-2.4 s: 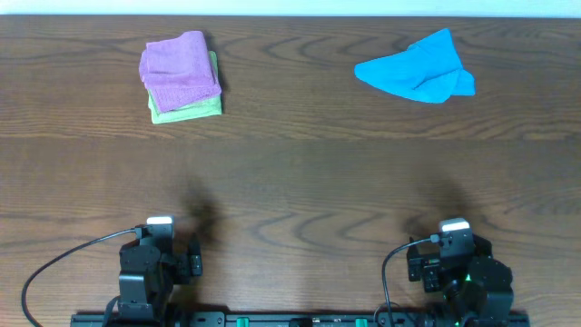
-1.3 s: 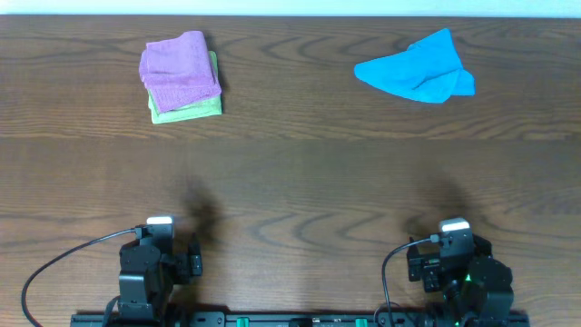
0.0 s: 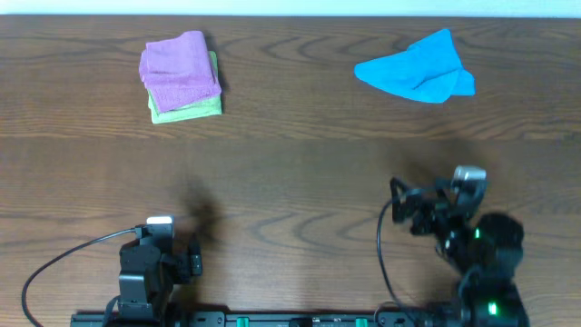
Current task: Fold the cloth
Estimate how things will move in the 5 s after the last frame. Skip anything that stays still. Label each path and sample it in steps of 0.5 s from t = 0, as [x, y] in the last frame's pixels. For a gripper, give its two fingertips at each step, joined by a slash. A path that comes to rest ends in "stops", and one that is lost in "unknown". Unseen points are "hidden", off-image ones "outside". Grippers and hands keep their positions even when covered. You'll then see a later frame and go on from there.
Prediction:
blue cloth: [420, 71] [420, 71] [420, 71] [420, 71] [418, 70] [413, 74] [401, 96] [380, 120] [396, 188] [418, 233] [371, 166]
robot's right gripper: [395, 179]/[434, 178] [445, 92]/[477, 114] [462, 76]/[479, 106] [454, 52]/[469, 77] [439, 65]/[449, 79] [429, 75]/[429, 75] [427, 37]/[427, 37] [378, 82]/[378, 82] [435, 154]/[435, 154] [446, 165]/[446, 165] [361, 113]/[361, 113]

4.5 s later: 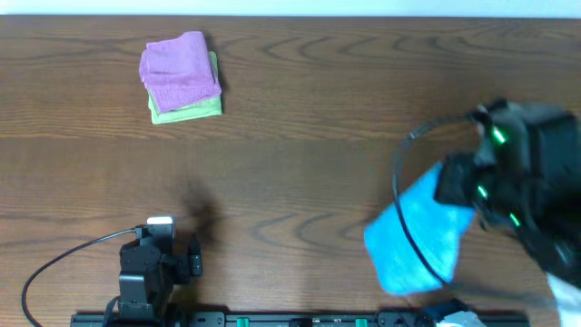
blue cloth: [418, 233] [371, 166] [360, 148] [352, 149] [350, 150] [351, 151] [346, 151] [331, 157] [323, 161] stops
robot's right gripper: [446, 165]/[446, 165] [361, 113]/[361, 113] [317, 80]/[318, 81] [307, 123]/[351, 121] [339, 132]/[369, 125] [351, 140]/[352, 140] [336, 132]/[336, 132] [265, 161]/[302, 155] [288, 165]/[326, 153] [308, 145]/[355, 128] [343, 157]/[397, 137]

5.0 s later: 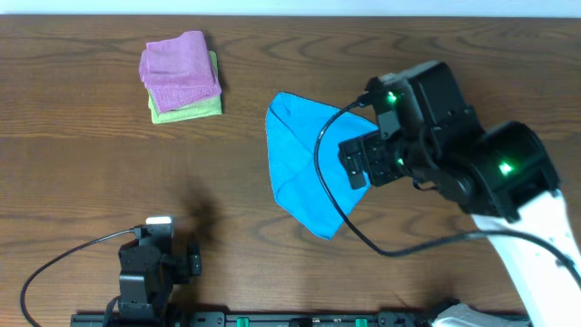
blue cloth: [323, 161] [323, 161] [323, 161] [323, 161] [323, 161] [323, 161] [325, 163] [327, 165] [329, 167] stops
robot's left gripper: [146, 236]/[191, 235] [177, 227]/[212, 218] [191, 220]/[228, 212] [226, 196]/[271, 201] [248, 151]/[288, 166] [280, 163]/[315, 182] [296, 137]/[324, 164] [285, 128]/[306, 158] [285, 139]/[307, 169] [299, 128]/[325, 158] [291, 147]/[320, 174]
robot's right gripper: [343, 157]/[397, 137] [450, 209]/[518, 198] [430, 221]/[493, 218] [417, 209]/[474, 220] [424, 210]/[479, 226] [414, 205]/[466, 223] [405, 204]/[456, 218] stops

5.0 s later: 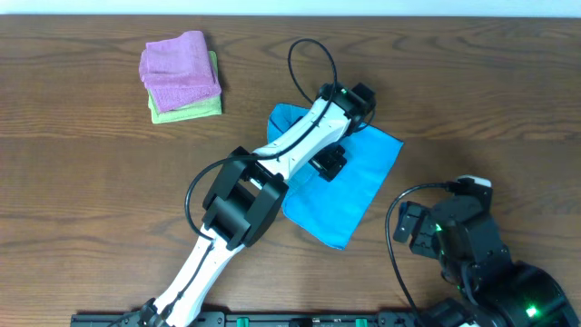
blue cloth: [331, 171] [331, 171] [331, 171] [328, 169] [329, 167] [331, 164] [336, 161] [334, 152] stops
robot's left gripper: [291, 147]/[320, 174] [285, 145]/[314, 170] [293, 157]/[320, 184] [297, 167]/[310, 181] [300, 161]/[314, 176] [303, 160]/[317, 173] [312, 159]/[321, 167] [309, 146]/[320, 155] [299, 143]/[325, 164] [306, 144]/[322, 156] [296, 138]/[314, 150]

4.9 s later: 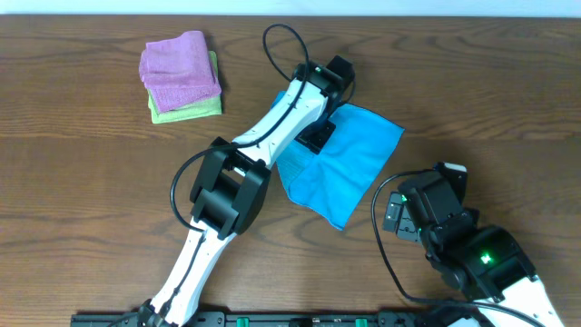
robot's left gripper: [294, 137]/[312, 149] [303, 142]/[321, 154] [302, 141]/[320, 153] [306, 149]/[309, 151] [303, 154]/[304, 155] [290, 143]/[290, 144] [274, 136]/[275, 136] [277, 132]/[278, 133] [277, 133]/[278, 133] [277, 133]/[278, 133] [250, 124]/[251, 124]
robot's right gripper: [397, 202]/[448, 214] [397, 202]/[448, 214] [396, 202]/[448, 213] [396, 202]/[448, 213] [390, 209]/[433, 218] [359, 209]/[392, 220] [339, 227]/[353, 248] [329, 219]/[337, 240] [332, 219]/[336, 232] [342, 219]/[342, 219] [361, 189]/[361, 189]

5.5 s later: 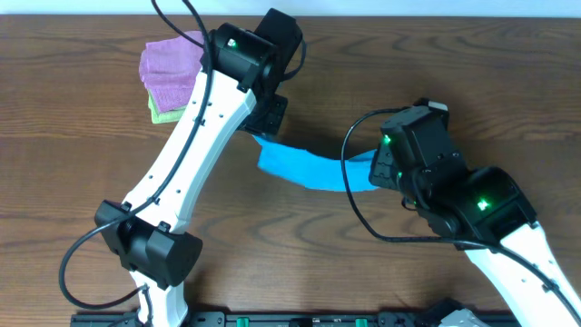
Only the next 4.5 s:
blue cloth: [319, 168] [327, 138] [331, 92] [322, 138] [321, 161] [319, 162] [322, 159] stops
robot's left gripper: [252, 124]/[253, 125] [259, 90]/[260, 91] [243, 51]/[244, 52] [244, 134]/[245, 135] [254, 167]/[255, 168] [249, 168]/[250, 168] [253, 123]/[255, 124] [253, 117]/[256, 118] [251, 123]/[257, 124] [256, 134]/[260, 135]
robot's right gripper: [392, 154]/[392, 154] [400, 120]/[400, 120] [410, 68]/[410, 68] [398, 150]/[398, 150] [398, 182]/[398, 182] [383, 176]/[383, 176] [389, 158]/[389, 158] [389, 137]/[389, 137] [377, 130]/[385, 133] [361, 128]/[400, 143]

